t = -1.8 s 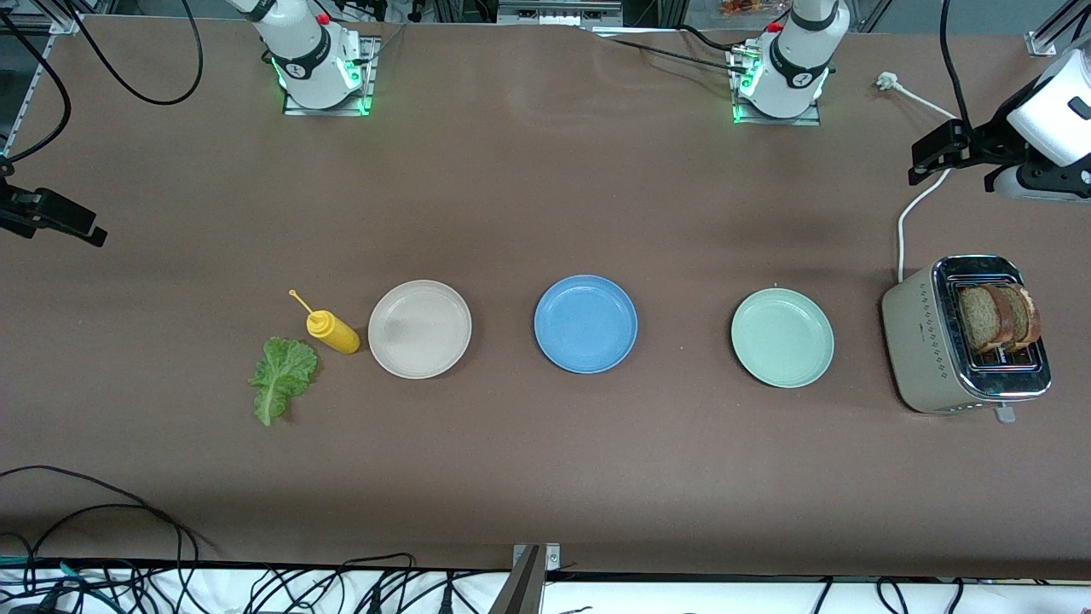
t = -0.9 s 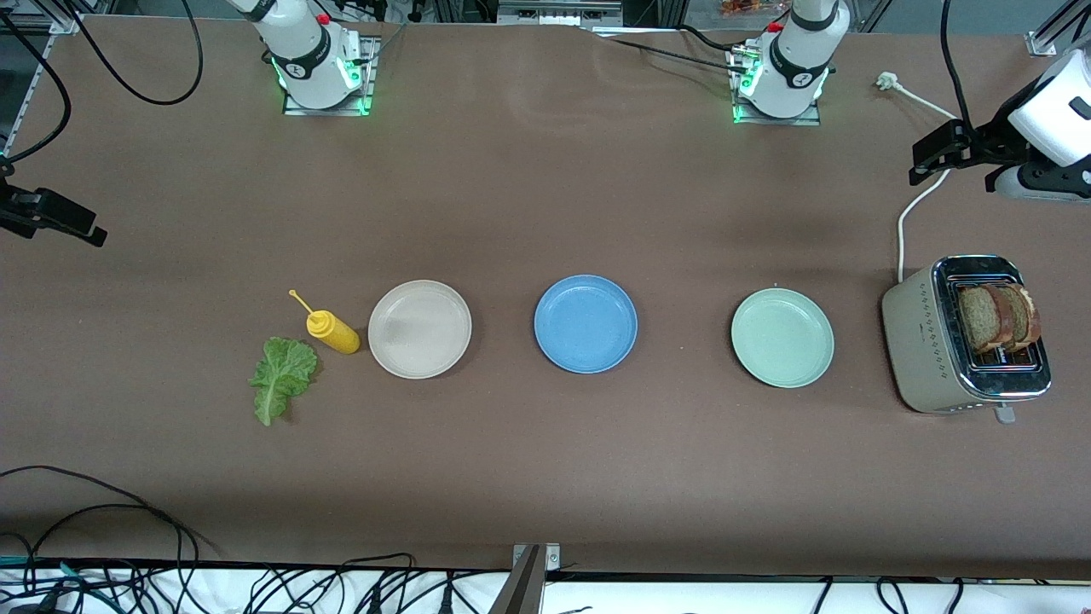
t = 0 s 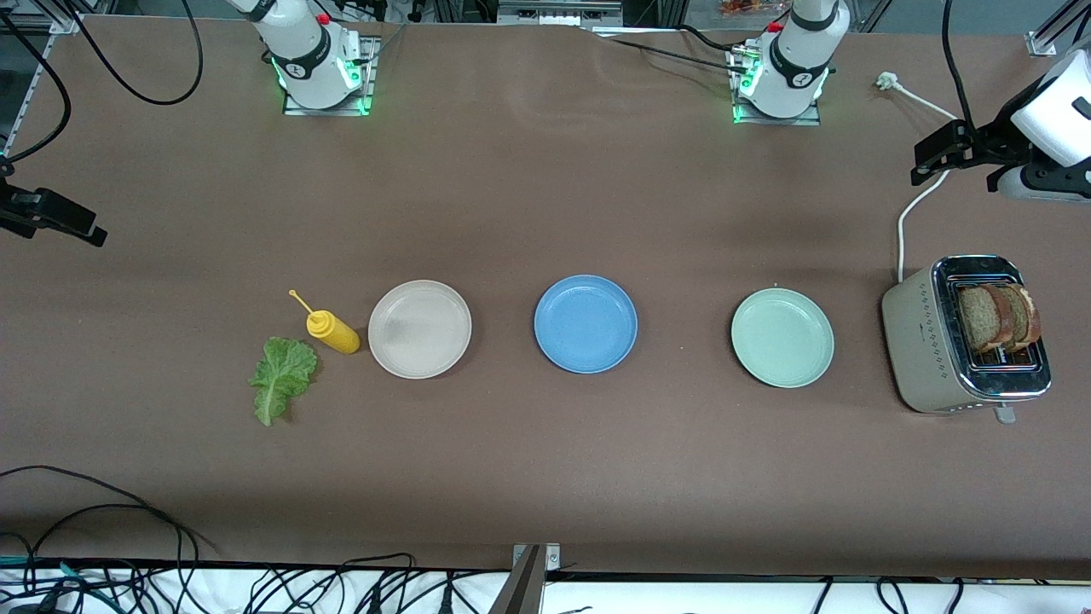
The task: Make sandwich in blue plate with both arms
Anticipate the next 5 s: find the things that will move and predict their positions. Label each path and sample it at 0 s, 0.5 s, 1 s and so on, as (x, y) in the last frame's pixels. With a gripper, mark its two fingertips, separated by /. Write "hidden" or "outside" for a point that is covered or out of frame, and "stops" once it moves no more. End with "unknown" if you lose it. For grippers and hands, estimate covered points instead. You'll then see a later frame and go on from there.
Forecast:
robot's left gripper: (916, 178)/(986, 184) (916, 178)/(986, 184) (916, 177)/(986, 183) (919, 177)/(989, 183) (935, 183)/(1005, 187) (998, 237)/(1067, 237) (1045, 260)/outside (1050, 294)/outside (989, 325)/(1045, 327) (969, 323)/(1015, 325) (965, 319)/(991, 320)

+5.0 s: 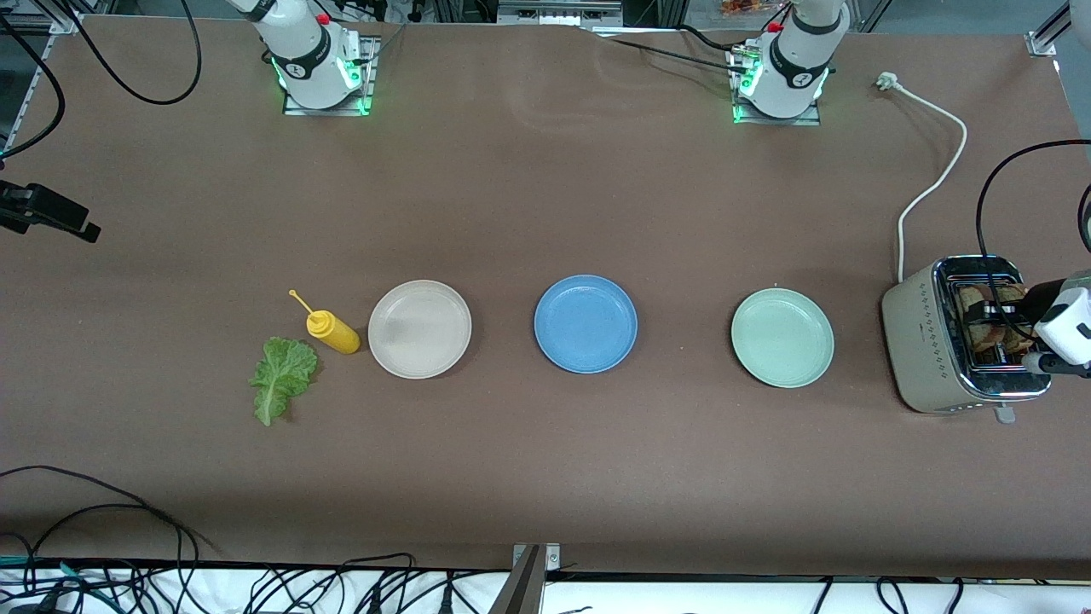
bread slice: (984, 319) (984, 317) (987, 312) (891, 312) (761, 281) (642, 261) (596, 289) (595, 300) (593, 309) (590, 314) (598, 321)
robot's left gripper: (965, 318)/(989, 319) (980, 311)/(989, 312) (1002, 298)/(1009, 299) (904, 289)/(911, 291) (734, 254)/(740, 256) (653, 255)/(657, 257) (606, 293)/(609, 294) (601, 304)/(604, 305) (604, 306)/(611, 310) (589, 305)/(612, 317) (635, 318)/(665, 338)

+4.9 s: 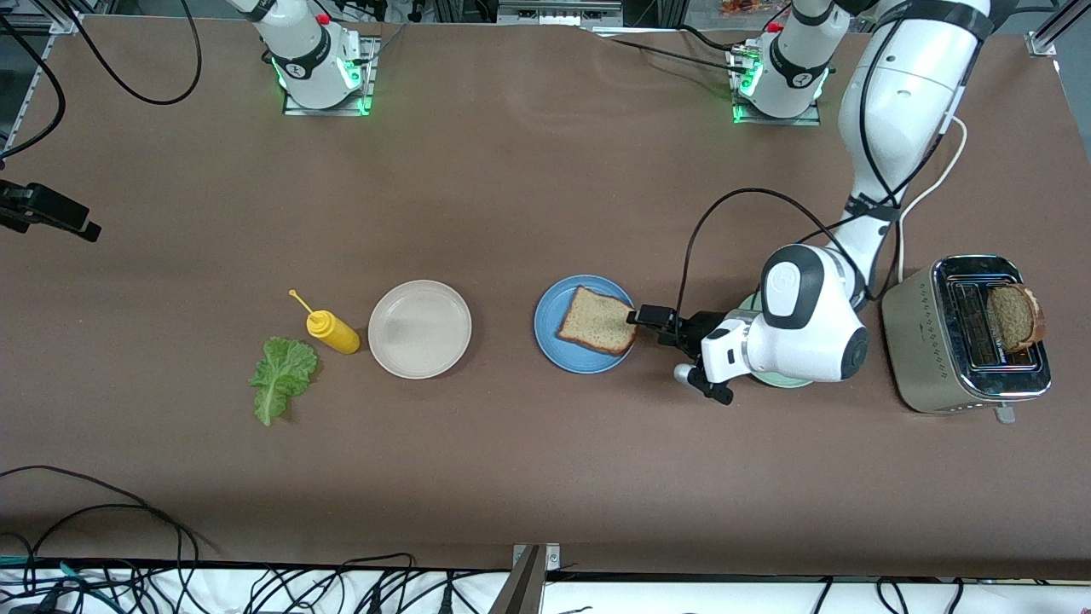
green lettuce leaf: (281, 375) (281, 375) (281, 375) (281, 375) (281, 375) (281, 375) (281, 375) (282, 375) (288, 369) (282, 363) (248, 340)
robot's left gripper: (630, 317)/(658, 337) (708, 328)/(749, 351) (798, 323)/(852, 343) (864, 278)/(932, 296) (891, 211)/(964, 228) (890, 200)/(961, 216) (897, 193)/(970, 207) (899, 189)/(972, 203) (896, 184)/(970, 197) stops
robot's right gripper: (30, 226)/(94, 235) (46, 227)/(110, 235) (74, 245)/(136, 250) (139, 318)/(198, 314) (182, 361)/(235, 352) (215, 386)/(264, 377) (248, 394)/(294, 384) (256, 394)/(291, 385) (273, 391)/(277, 390) (268, 382)/(271, 381) (233, 362)/(236, 360)

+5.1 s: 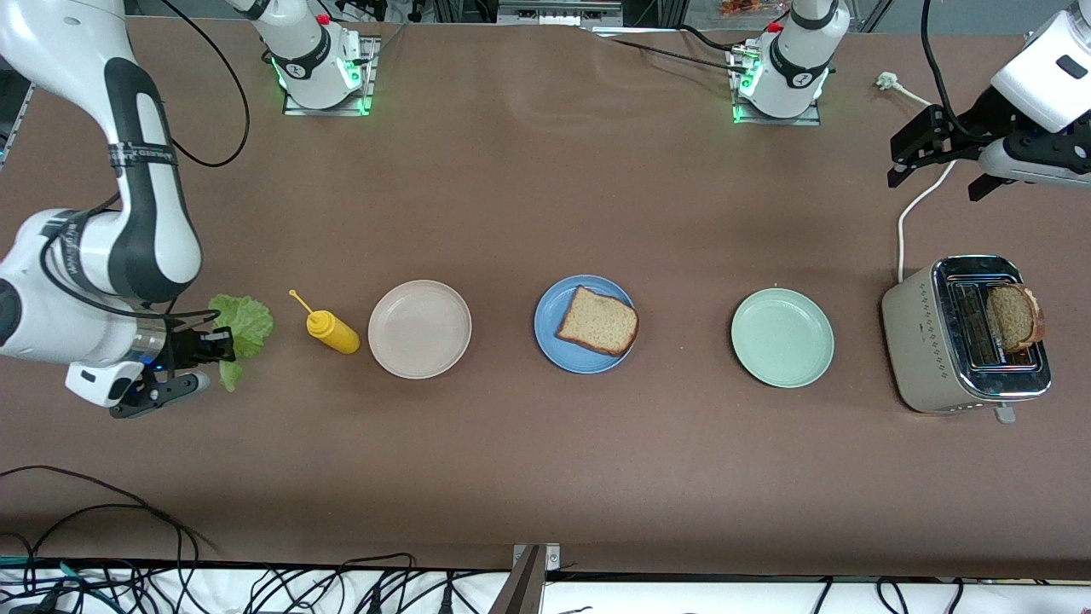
green lettuce leaf: (239, 334) (233, 306) (310, 290) (408, 281) (495, 277) (552, 286) (586, 296) (597, 301) stops
robot's right gripper: (225, 356)/(228, 355) (217, 330)/(220, 329) (292, 314)/(296, 313) (379, 298)/(383, 299) (472, 298)/(475, 299) (531, 304)/(534, 305) (561, 316)/(564, 318) (577, 316)/(579, 318) (577, 318)/(580, 319) (569, 314)/(590, 325) (561, 309)/(600, 329)

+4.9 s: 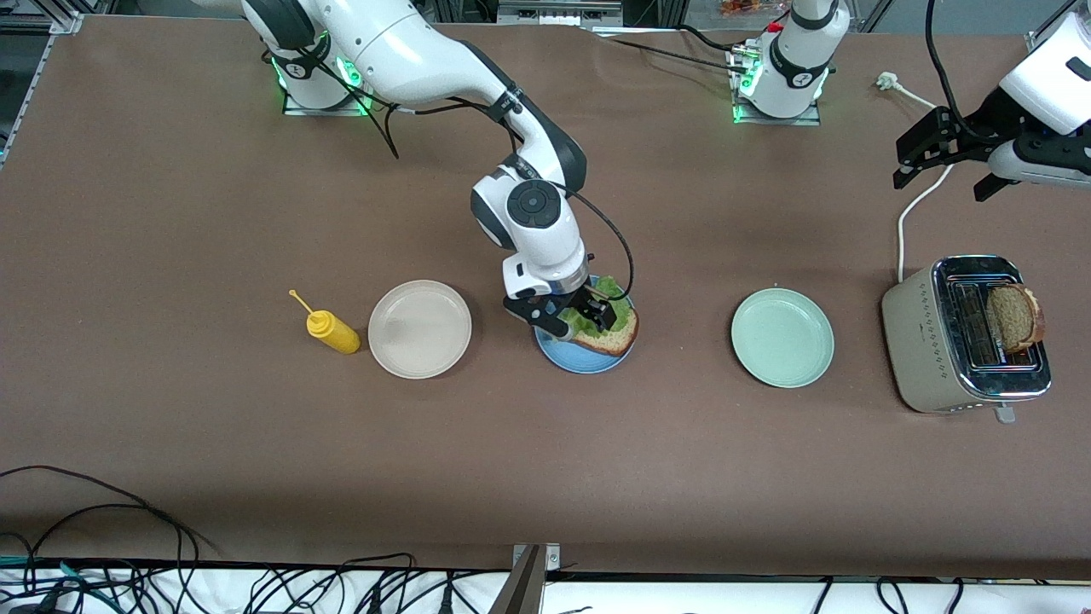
robot's right gripper: (561, 308)/(600, 329) (520, 310)/(566, 326) (399, 333)/(454, 336) (299, 345)/(354, 327) (230, 336)/(272, 296) (204, 346)/(226, 296) (247, 364)/(256, 315) (284, 371)/(291, 325) (323, 374)/(328, 329) (334, 374)/(339, 330) (351, 361)/(353, 317)

